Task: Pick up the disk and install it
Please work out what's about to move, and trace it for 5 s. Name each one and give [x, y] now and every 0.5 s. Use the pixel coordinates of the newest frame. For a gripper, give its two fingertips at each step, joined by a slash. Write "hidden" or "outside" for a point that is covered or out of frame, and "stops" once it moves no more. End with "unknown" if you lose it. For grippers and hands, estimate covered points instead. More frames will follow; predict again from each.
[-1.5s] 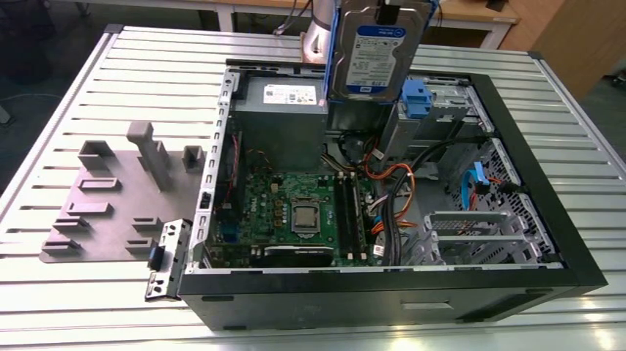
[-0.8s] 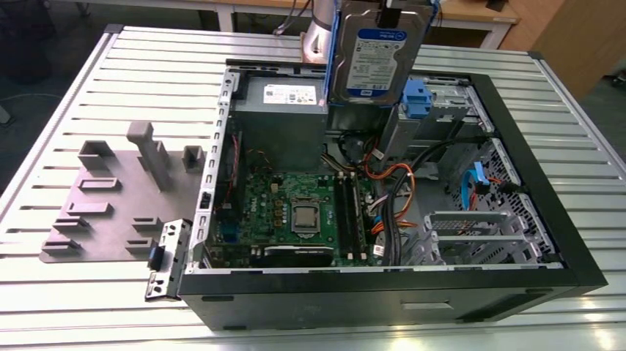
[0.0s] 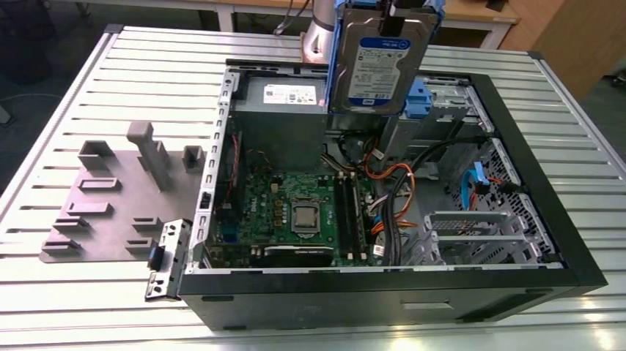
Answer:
hard drive in blue caddy: [380, 58] [382, 63] [383, 69] [385, 76] [388, 83] [391, 92] [394, 101] [397, 111] [401, 122] [404, 135] [408, 146]
gripper: [385, 22]/[389, 34] [387, 26]/[391, 38] [388, 30]/[393, 43] [391, 37]/[395, 50] [394, 45]/[398, 59] [397, 54]/[402, 69] [400, 63]/[405, 79] [403, 73]/[409, 89] [407, 82]/[413, 100] [410, 93]/[417, 111] [414, 104]/[421, 124]

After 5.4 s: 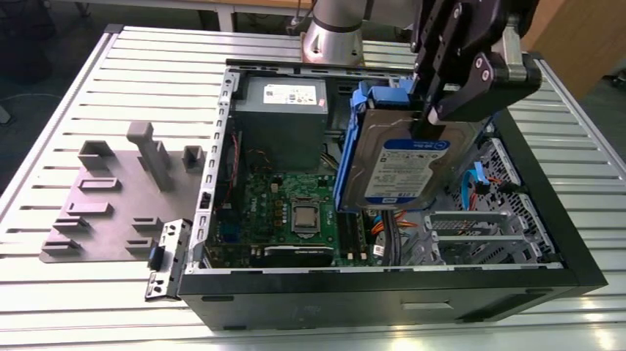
hard drive in blue caddy: [411, 155] [411, 156] [412, 158] [414, 159] [421, 161] [426, 163] [433, 165] [441, 166] [446, 166] stops
gripper: [417, 113]/[424, 133] [418, 116]/[426, 137] [418, 116]/[426, 137] [419, 117]/[425, 138] [425, 119]/[432, 139] [433, 121]/[440, 142] [438, 124]/[445, 145] [448, 125]/[456, 146] [453, 125]/[461, 146] stops

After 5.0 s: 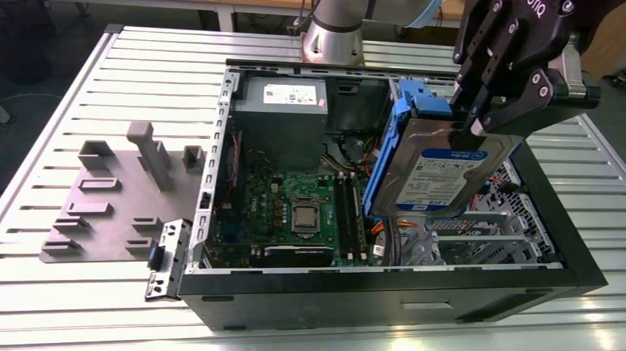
hard drive in blue caddy: [450, 164] [458, 164] [466, 164] [477, 164] [492, 165] [500, 167] [507, 168] [514, 169] [523, 171] stops
gripper: [455, 122]/[463, 143] [459, 122]/[467, 143] [470, 123]/[479, 144] [484, 123]/[493, 144] [497, 124]/[508, 145] [506, 126]/[517, 147] [513, 128]/[524, 149] [522, 130]/[534, 150] [530, 131]/[542, 151] stops

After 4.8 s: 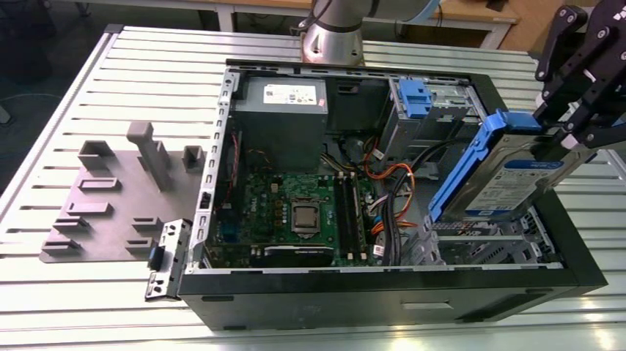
hard drive in blue caddy: [526, 173] [527, 175] [529, 178] [530, 181] stops
gripper: [533, 133]/[545, 153] [534, 135]/[547, 156] [536, 139]/[549, 160] [537, 142]/[550, 163] [537, 143]/[551, 164] [541, 144]/[554, 165] [541, 144]/[554, 165] [539, 144]/[553, 165] stops

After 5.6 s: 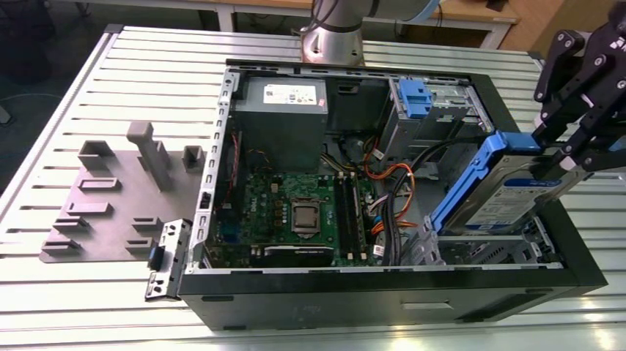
hard drive in blue caddy: [525, 189] [520, 193] [516, 197] [512, 201] [508, 204] [503, 209] [498, 212] [493, 216] [489, 220] [486, 222] [484, 224]
gripper: [533, 151]/[545, 172] [528, 155]/[540, 176] [523, 161]/[535, 181] [519, 166]/[530, 186] [514, 170]/[525, 190] [510, 175]/[520, 195] [505, 180]/[515, 200] [501, 185]/[510, 204] [497, 189]/[506, 208] [493, 193]/[502, 212] [490, 196]/[499, 215]

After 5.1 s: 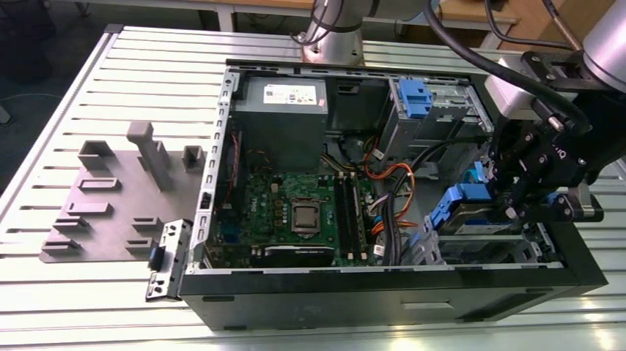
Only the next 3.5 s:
hard drive in blue caddy: [483, 224] [477, 230] [470, 235] [465, 240] stops

